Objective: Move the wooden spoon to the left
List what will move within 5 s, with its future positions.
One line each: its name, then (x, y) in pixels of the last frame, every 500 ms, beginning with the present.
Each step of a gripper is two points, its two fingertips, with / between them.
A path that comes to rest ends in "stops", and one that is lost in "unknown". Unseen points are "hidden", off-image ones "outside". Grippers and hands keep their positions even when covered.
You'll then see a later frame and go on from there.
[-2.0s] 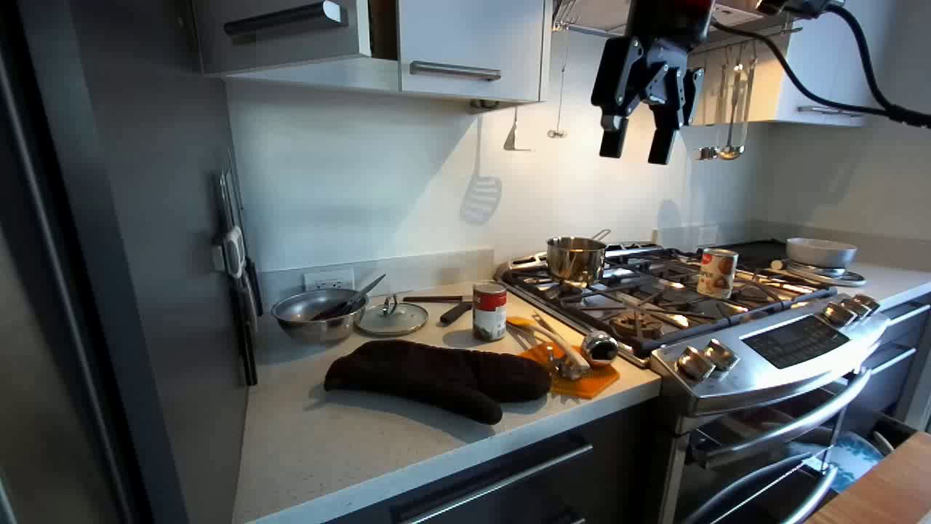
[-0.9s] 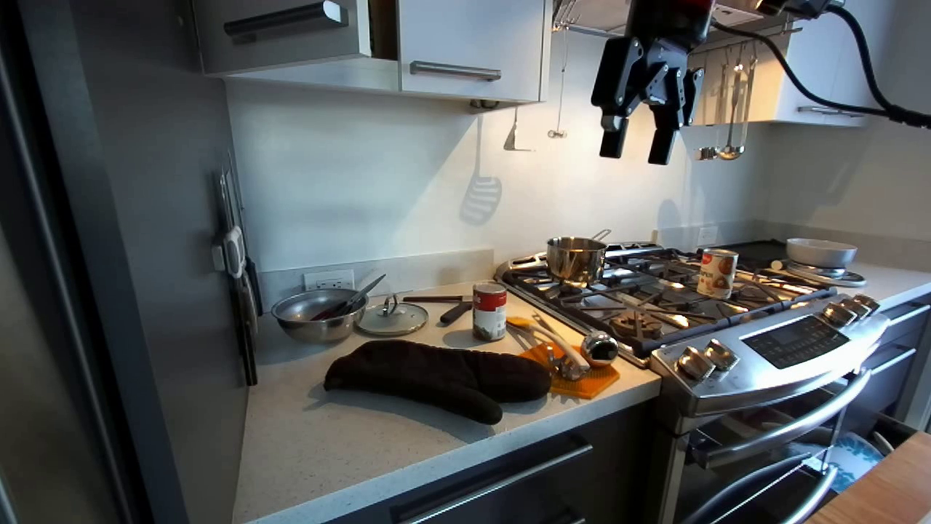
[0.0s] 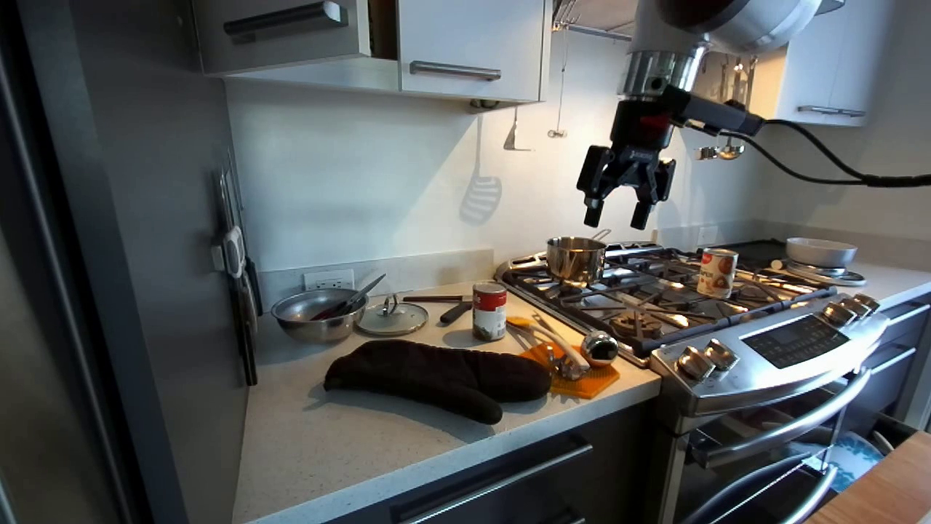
gripper: (635, 229)/(593, 227) (612, 273)/(571, 274) (592, 289)/(552, 291) (591, 288)/(551, 290) (591, 288)/(551, 290) (591, 288)/(551, 290) (588, 288)/(549, 290) (580, 301)/(544, 303) (563, 313)/(530, 314) (547, 323)/(534, 323) (548, 335)/(535, 335)

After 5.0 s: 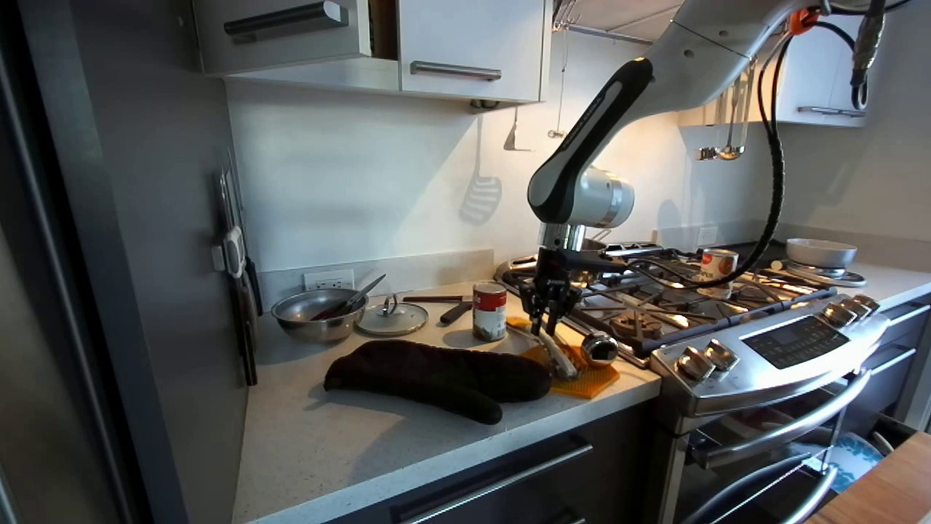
yellow spatula with pale handle: (544, 341) (544, 341) (544, 342) (545, 335) (545, 328) (544, 305) (530, 290) (514, 290) (497, 299) (482, 304) (436, 325)
gripper: (548, 335)/(535, 335) (546, 336)/(538, 336) (547, 337)/(536, 338) (543, 344)/(536, 344) (543, 333)/(537, 333) (550, 309)/(543, 309) (534, 290)/(528, 291) (515, 290)/(511, 293) (498, 305)/(497, 309) (497, 305)/(495, 308) (435, 325)/(432, 329)

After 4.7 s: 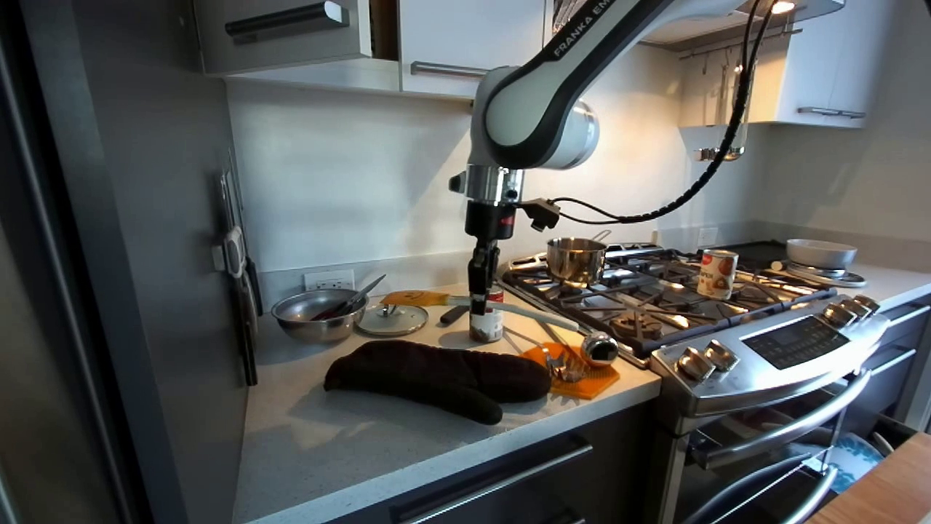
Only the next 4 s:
yellow spatula with pale handle: (476, 306) (401, 342) (383, 381) (369, 419) (359, 447) stops
gripper: (479, 309)/(477, 313) (406, 346)/(402, 349) (380, 387)/(374, 390) (370, 403)/(357, 409) (390, 385)/(358, 395) (447, 371)/(419, 386) (510, 345)/(483, 365) (573, 302)/(545, 321) (611, 276)/(590, 297)

